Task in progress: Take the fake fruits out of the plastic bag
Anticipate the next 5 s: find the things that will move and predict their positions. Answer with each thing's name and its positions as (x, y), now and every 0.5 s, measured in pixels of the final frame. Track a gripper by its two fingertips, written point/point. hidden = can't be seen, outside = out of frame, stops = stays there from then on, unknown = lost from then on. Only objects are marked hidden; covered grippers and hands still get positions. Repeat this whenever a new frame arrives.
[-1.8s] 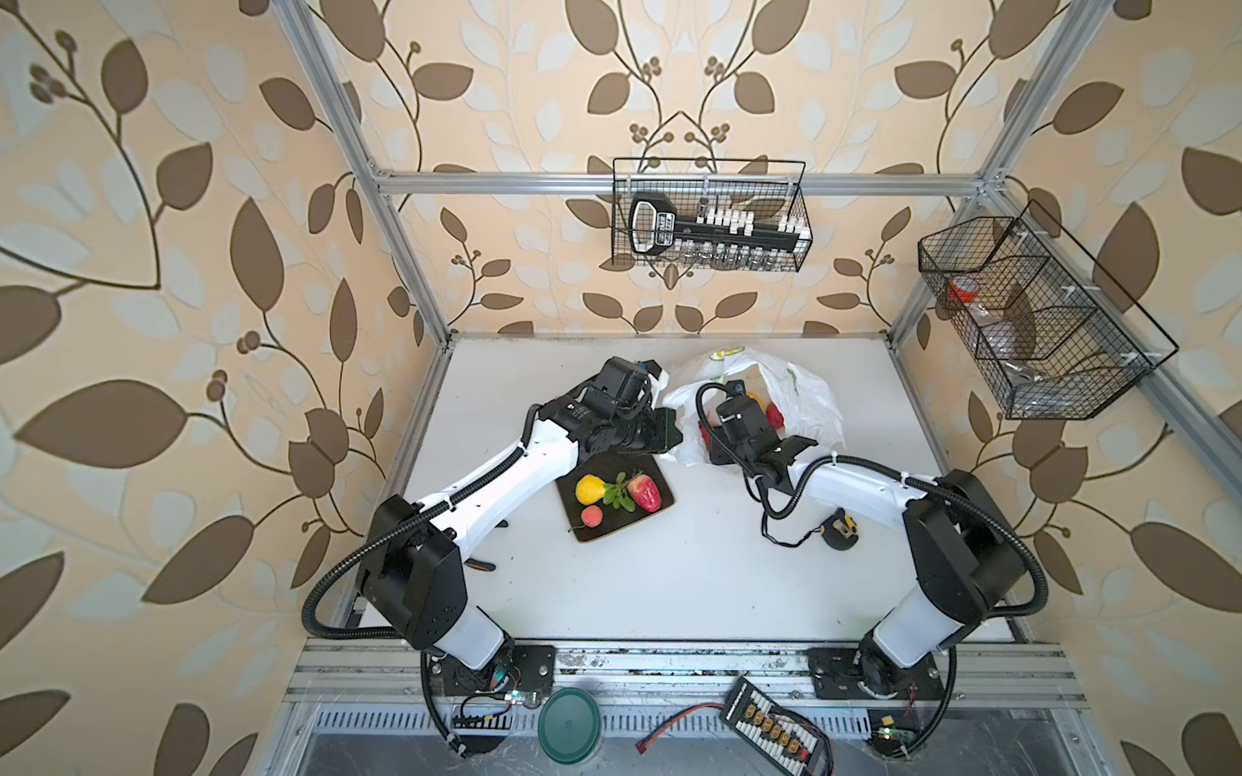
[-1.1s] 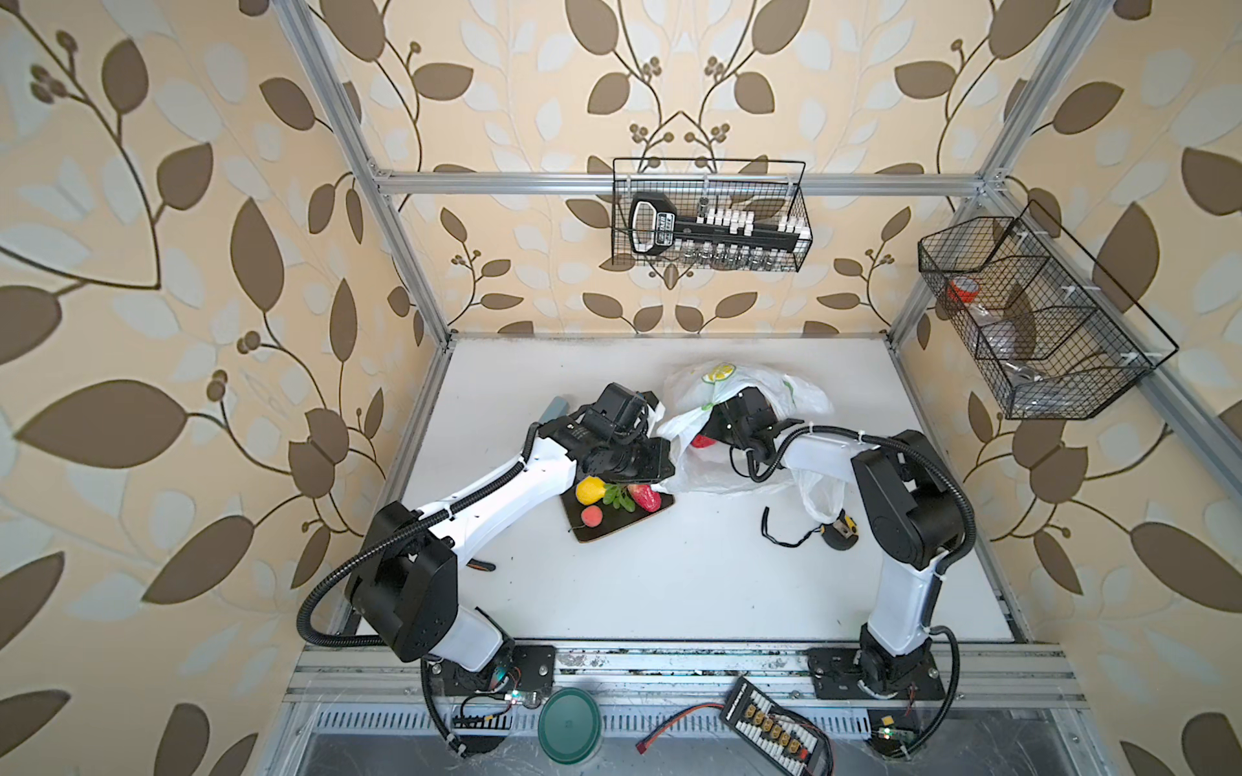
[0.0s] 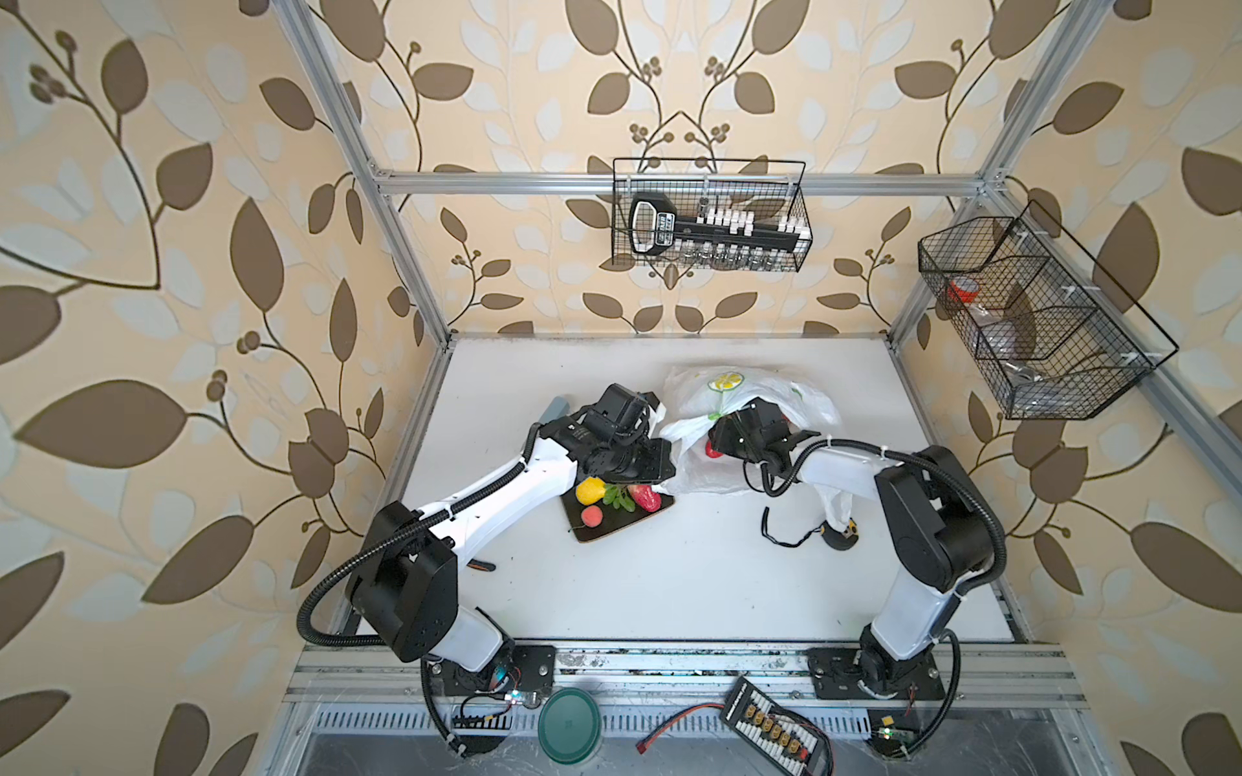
red apple: (714, 446) (726, 468) (736, 485) (733, 475) (698, 433) (637, 423) (615, 450) stops
robot's left gripper: (673, 472)/(674, 472) (675, 461)/(676, 461) (677, 460)/(678, 460) (662, 461)/(691, 460) (607, 460)/(652, 457) (505, 478)/(550, 450) (494, 495)/(540, 466) (502, 495)/(548, 469) (514, 490)/(564, 471) (602, 493)/(642, 502) (639, 514)/(671, 529)
robot's right gripper: (712, 433)/(731, 439) (716, 457)/(737, 455) (722, 481)/(738, 472) (728, 483)/(742, 471) (701, 428)/(714, 413) (599, 402)/(617, 389) (603, 443)/(621, 432) (605, 452)/(627, 439) (598, 432)/(625, 416) (661, 408)/(693, 392) (703, 438)/(736, 426)

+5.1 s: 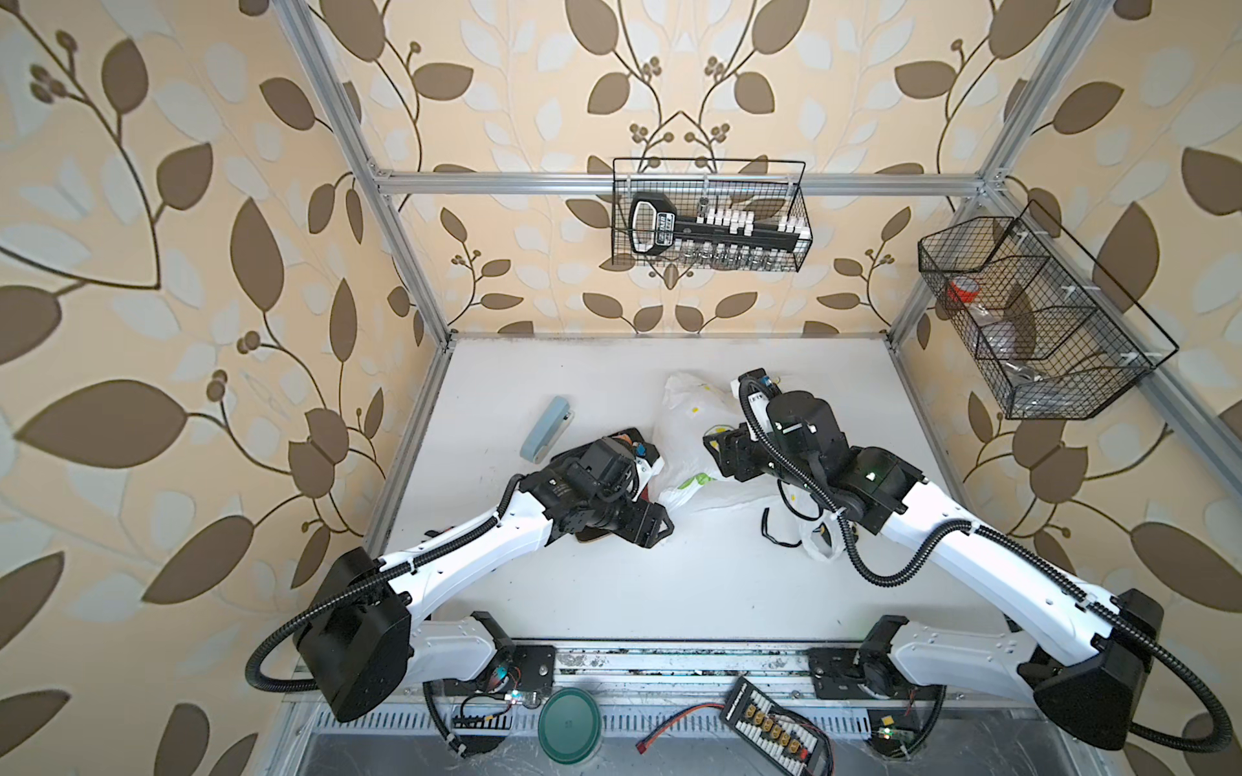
white plastic bag with lemon print: (743, 448) (745, 447) (750, 438) (751, 436) (751, 435) (745, 436) (739, 436) (737, 432) (736, 428) (736, 422) (737, 415)
robot's left gripper: (641, 515)/(671, 529) (654, 512)/(667, 518) (671, 500)/(671, 500) (674, 491)/(675, 491) (675, 488)/(676, 488) (674, 485)/(675, 486) (681, 487)/(682, 488) (693, 488)/(694, 488) (696, 488)/(697, 488) (682, 479)/(683, 479) (680, 464)/(681, 464)
robot's right gripper: (705, 441)/(738, 430) (718, 446)/(750, 437) (704, 506)/(723, 480) (710, 489)/(721, 468) (713, 473)/(720, 459) (713, 443)/(729, 430) (699, 424)/(729, 428) (679, 414)/(709, 426) (676, 409)/(696, 416) (695, 417)/(710, 421) (711, 462)/(725, 459)

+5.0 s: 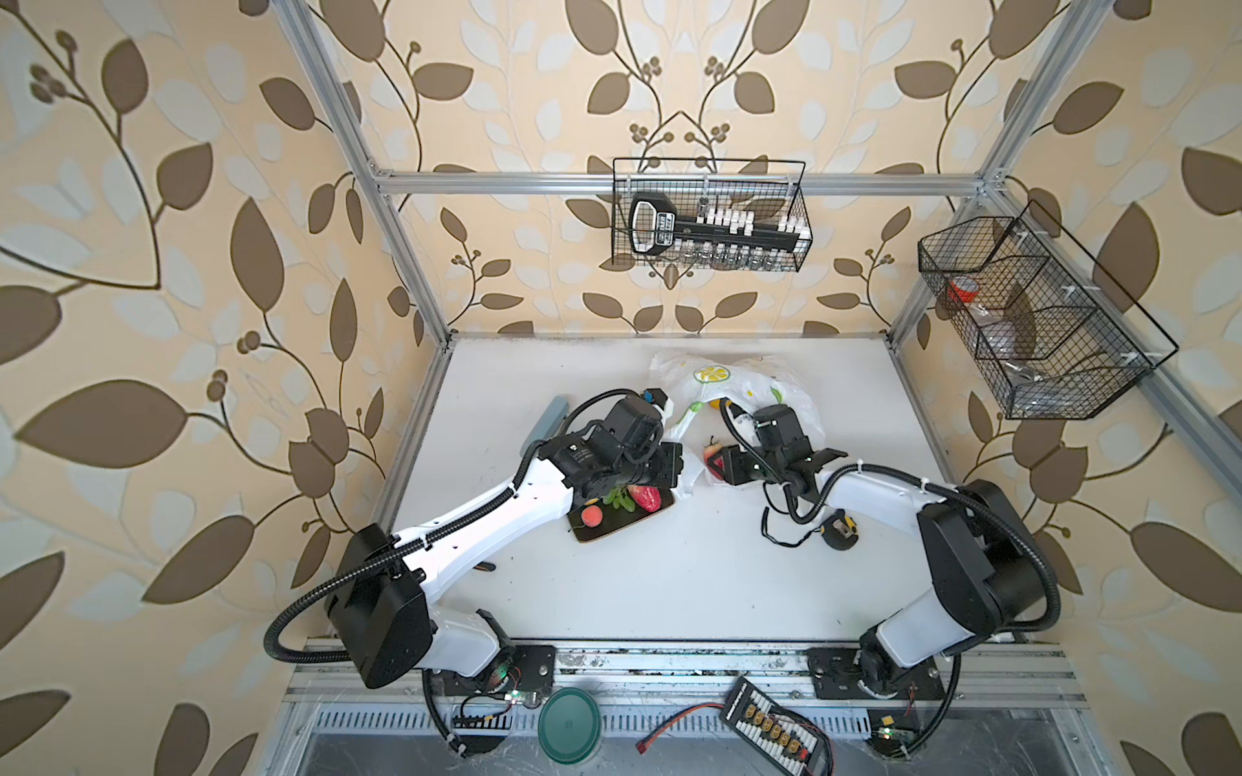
red and yellow peach: (718, 462) (719, 477) (671, 512) (620, 521) (610, 502) stops
robot's left gripper: (680, 464)/(681, 464) (685, 459)/(686, 459) (680, 432)/(681, 432) (682, 436)/(683, 436) (678, 441)/(679, 441) (678, 439)/(679, 439) (678, 442)/(678, 442) (676, 442)/(677, 442) (674, 442)/(675, 442) (683, 449)/(684, 449) (718, 469)/(719, 469)
robot's right gripper: (711, 462)/(725, 459) (723, 473)/(735, 462) (661, 540)/(670, 519) (611, 524)/(622, 507) (608, 510)/(630, 485) (625, 515)/(645, 488) (704, 477)/(721, 463) (704, 434)/(715, 425) (701, 446)/(712, 436) (732, 449)/(753, 437) (739, 417)/(770, 423)

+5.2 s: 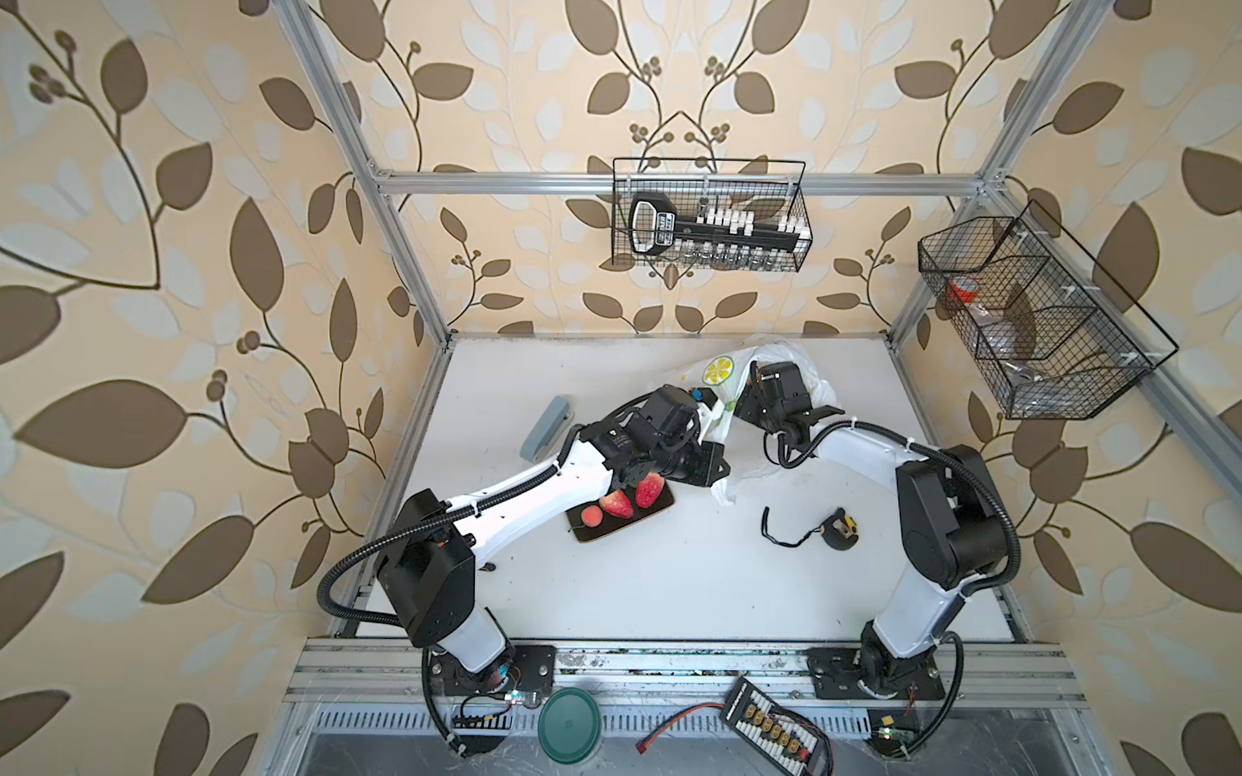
orange-yellow pear: hidden hidden hidden hidden hidden (759, 444) (769, 455) (778, 465) (781, 470) (782, 455) (783, 415)
robot's left gripper: (728, 470)/(729, 471) (739, 479)/(740, 479) (736, 484)/(737, 485) (735, 486)/(736, 487) (734, 486)/(735, 486) (729, 475)/(730, 475) (716, 457)/(718, 457) (707, 456)/(708, 456) (709, 453)/(711, 454) (701, 455)/(719, 457) (666, 449)/(709, 458)
robot's right gripper: (740, 399)/(768, 412) (737, 386)/(761, 409) (732, 397)/(751, 417) (737, 388)/(755, 410) (740, 393)/(754, 411) (753, 422)/(770, 436) (766, 450)/(787, 459) (774, 469)/(794, 477) (777, 471)/(795, 474) (769, 471)/(785, 469) (778, 418)/(800, 416)

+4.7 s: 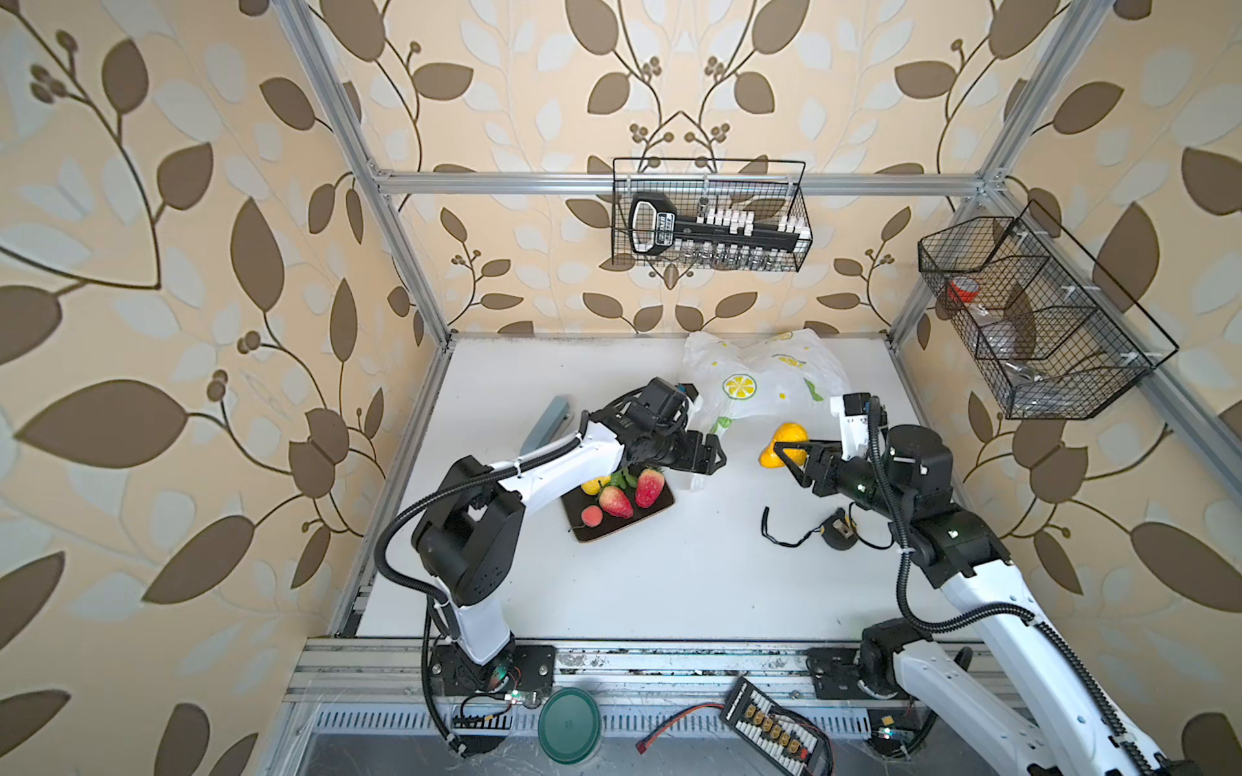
orange-yellow pear: (784, 444) (782, 396) (658, 398) (569, 440) (567, 464) (571, 465) (572, 464) hidden (572, 464) stops
robot's left gripper: (686, 456)/(724, 461) (641, 443)/(687, 452) (496, 435)/(556, 419) (431, 457)/(493, 429) (420, 472)/(483, 443) (423, 472)/(486, 443) (443, 462)/(506, 437) (536, 445)/(593, 441) (656, 491)/(703, 508) (692, 492)/(720, 505) (713, 486)/(714, 487)
robot's right gripper: (777, 447)/(796, 445) (771, 398)/(793, 395) (648, 403)/(669, 390) (562, 441)/(582, 426) (557, 465)/(576, 450) (556, 470)/(584, 447) (583, 431)/(615, 404) (718, 470)/(756, 458) (778, 484)/(820, 487) stops

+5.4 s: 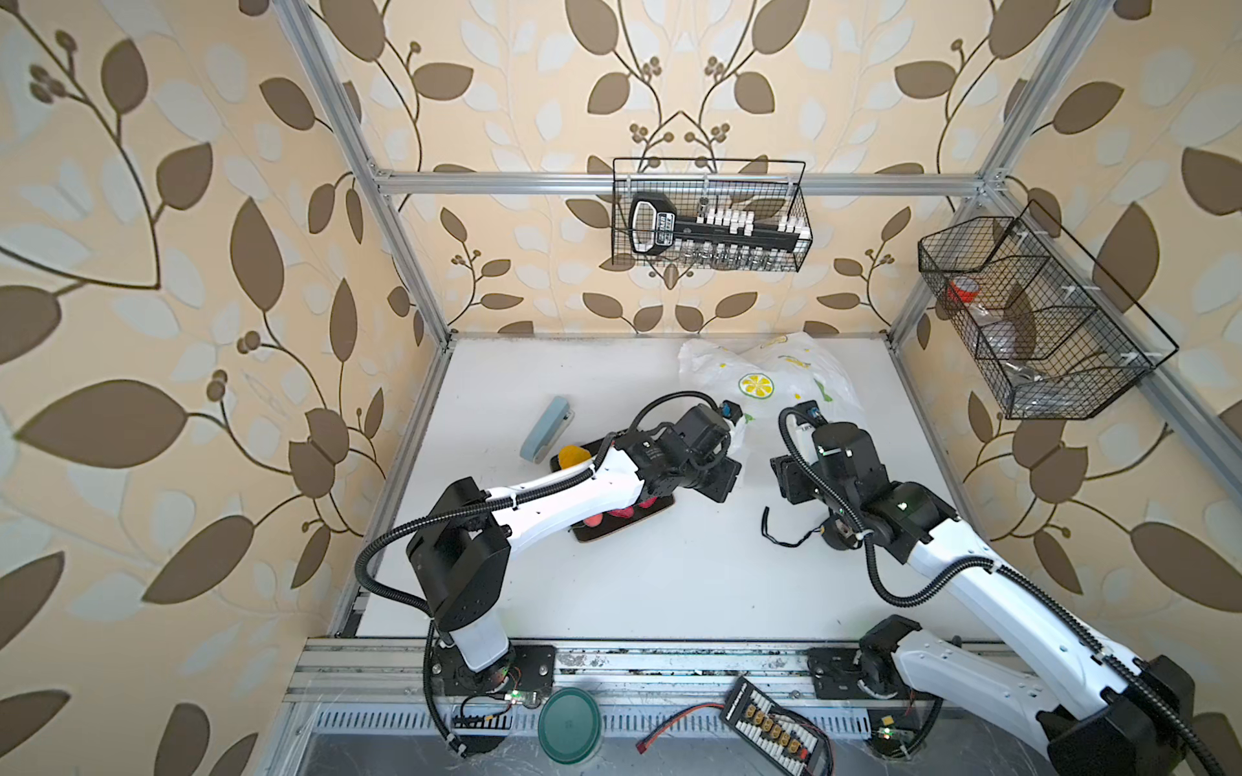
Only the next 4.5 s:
robot's left gripper: (729, 473)/(730, 474) (734, 468)/(735, 469) (731, 472)/(732, 472) (731, 474)/(732, 475) (747, 474)/(748, 474) (760, 495)/(761, 495) (760, 521)/(760, 522) (754, 523)/(754, 524) (743, 520)/(744, 520) (737, 509)/(738, 510)
robot's right gripper: (772, 463)/(802, 455) (769, 460)/(783, 444) (776, 450)/(785, 436) (783, 447)/(806, 428) (769, 419)/(804, 420) (763, 387)/(789, 411) (762, 377)/(782, 404) (764, 384)/(781, 406) (771, 396)/(787, 410) (774, 426)/(795, 439)

